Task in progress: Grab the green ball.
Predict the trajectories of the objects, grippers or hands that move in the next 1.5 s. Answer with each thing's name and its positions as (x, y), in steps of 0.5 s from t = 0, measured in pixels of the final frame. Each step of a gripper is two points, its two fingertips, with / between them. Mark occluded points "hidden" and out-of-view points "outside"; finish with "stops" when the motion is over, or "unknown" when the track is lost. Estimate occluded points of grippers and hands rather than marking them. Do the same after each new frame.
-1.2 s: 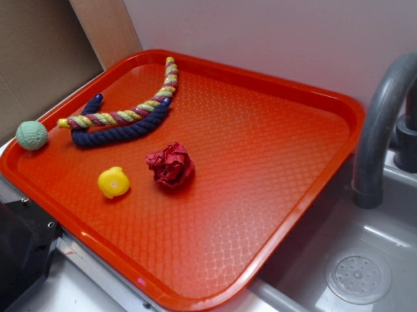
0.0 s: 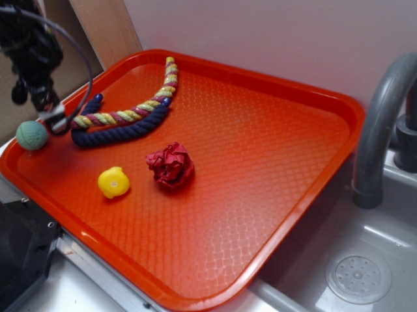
green ball: (32, 135) (32, 135) (30, 136) (21, 128)
robot's right gripper: (42, 93)/(61, 119) (36, 107)/(53, 131) (33, 109)/(49, 134) (26, 115)/(36, 131)

